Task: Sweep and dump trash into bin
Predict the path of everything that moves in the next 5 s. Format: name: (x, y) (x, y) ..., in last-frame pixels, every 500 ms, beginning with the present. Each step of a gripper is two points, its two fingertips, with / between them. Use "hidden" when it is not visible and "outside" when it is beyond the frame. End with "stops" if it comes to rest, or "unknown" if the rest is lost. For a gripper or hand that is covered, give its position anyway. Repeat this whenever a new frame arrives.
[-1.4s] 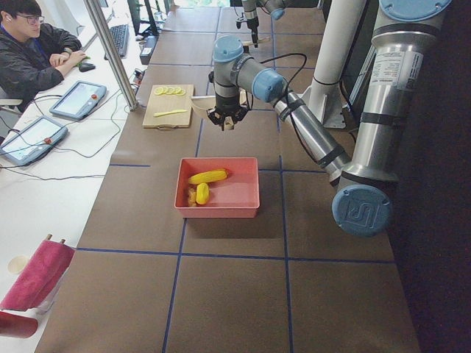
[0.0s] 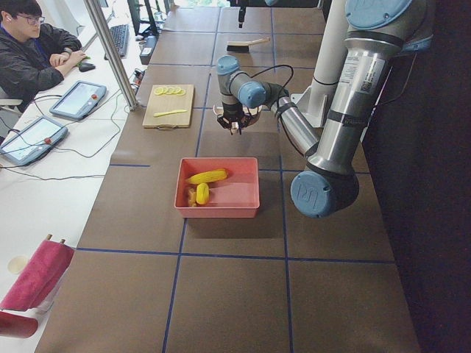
beige dustpan: (236, 117) (239, 120) (242, 122) (244, 125) stops
robot's left gripper: (233, 136)/(240, 135) (238, 137)/(244, 137) (240, 136)/(250, 136) (237, 135)/(254, 135) (227, 135)/(245, 134) (208, 146)/(228, 142) (198, 172)/(214, 159) (191, 211)/(202, 188) (193, 224)/(199, 199) (199, 242)/(204, 216) (202, 253)/(208, 227)
robot's right gripper: (240, 24)/(242, 18) (239, 23)/(241, 17) (239, 22)/(241, 17) (238, 22)/(241, 17) (238, 22)/(240, 16) (236, 20)/(238, 15) (232, 19)/(234, 14) (231, 13)/(232, 8) (236, 7)/(235, 1) (242, 5)/outside (242, 5)/(241, 0)

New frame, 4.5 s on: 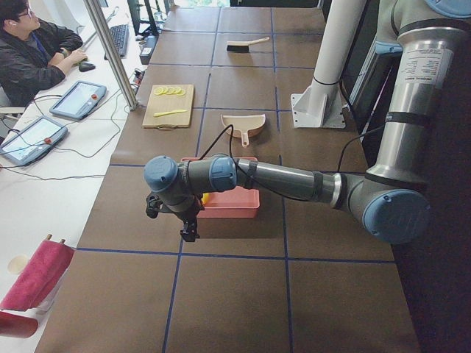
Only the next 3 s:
robot's left gripper: (199, 241)/(204, 215) (202, 253)/(207, 227) (205, 259)/(210, 232) (208, 261)/(212, 233) (212, 267)/(216, 240) stops

